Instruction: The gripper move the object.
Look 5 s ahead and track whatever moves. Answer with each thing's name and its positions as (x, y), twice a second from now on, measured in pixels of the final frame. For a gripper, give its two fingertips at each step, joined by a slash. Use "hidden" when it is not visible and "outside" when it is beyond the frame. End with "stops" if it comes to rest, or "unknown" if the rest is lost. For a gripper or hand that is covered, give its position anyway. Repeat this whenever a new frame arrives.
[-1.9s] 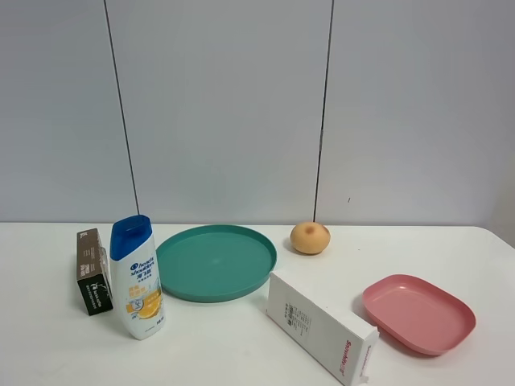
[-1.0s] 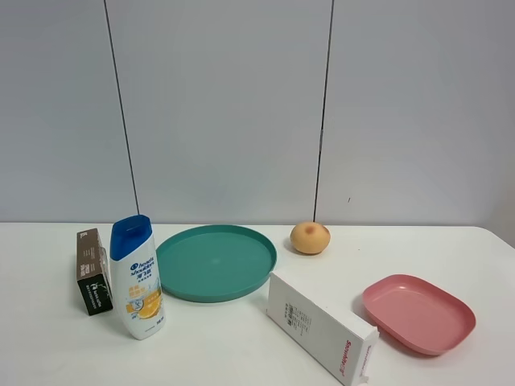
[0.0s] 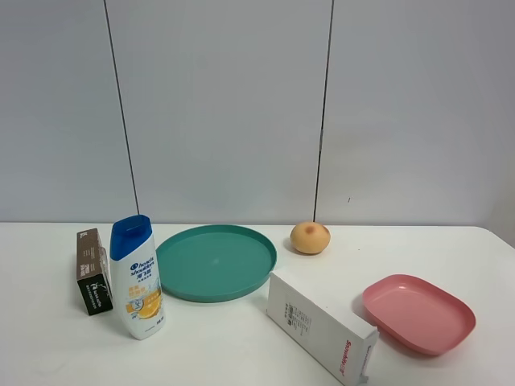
black robot gripper: outside outside (381, 111)/(442, 105) (346, 168)/(400, 160) (323, 203)/(371, 193) (311, 214)/(356, 202) (299, 225)/(340, 211) (297, 230)/(338, 217) (297, 235)/(337, 223) (296, 239)/(336, 229) (293, 255)/(330, 243)

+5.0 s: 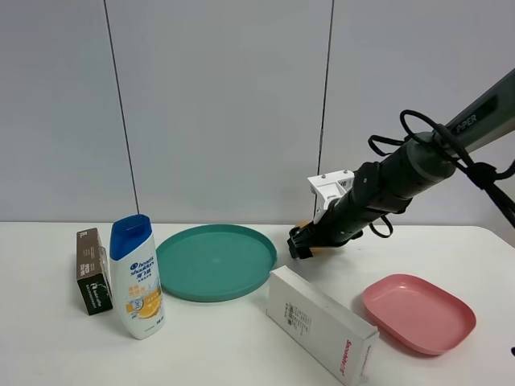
round yellow-orange fruit: (310, 237) (311, 229) (294, 168) (239, 152) (206, 195) (209, 224) (201, 238) (207, 237) stops
black robot gripper: (293, 257)/(330, 244) (291, 238)/(314, 238) (279, 167)/(296, 181) (228, 153)/(241, 167) (190, 210)/(210, 208) (196, 240)/(216, 230) (189, 232)/(225, 220) (180, 212)/(230, 194) (190, 89)/(246, 80) outside outside

